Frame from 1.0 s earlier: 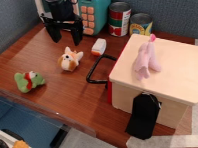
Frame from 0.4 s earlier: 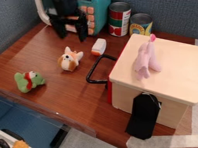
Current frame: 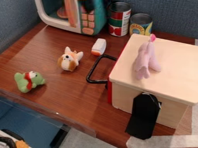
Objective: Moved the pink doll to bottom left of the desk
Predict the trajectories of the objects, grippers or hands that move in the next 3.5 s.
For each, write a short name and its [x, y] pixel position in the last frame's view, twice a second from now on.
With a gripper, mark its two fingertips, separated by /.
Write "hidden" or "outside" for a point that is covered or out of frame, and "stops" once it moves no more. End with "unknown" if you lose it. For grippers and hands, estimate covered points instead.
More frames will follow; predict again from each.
pink plush doll: [147, 59] [145, 59] [143, 60] [137, 59] [109, 46] [65, 28] [26, 33] [11, 47]
black robot gripper: [69, 9]/[90, 13] [94, 27]/[115, 35] [119, 46]/[141, 57] [127, 55]/[145, 64] [103, 42]/[116, 49] [59, 24]/[71, 29] [21, 29]/[32, 34] [6, 44]/[17, 49]

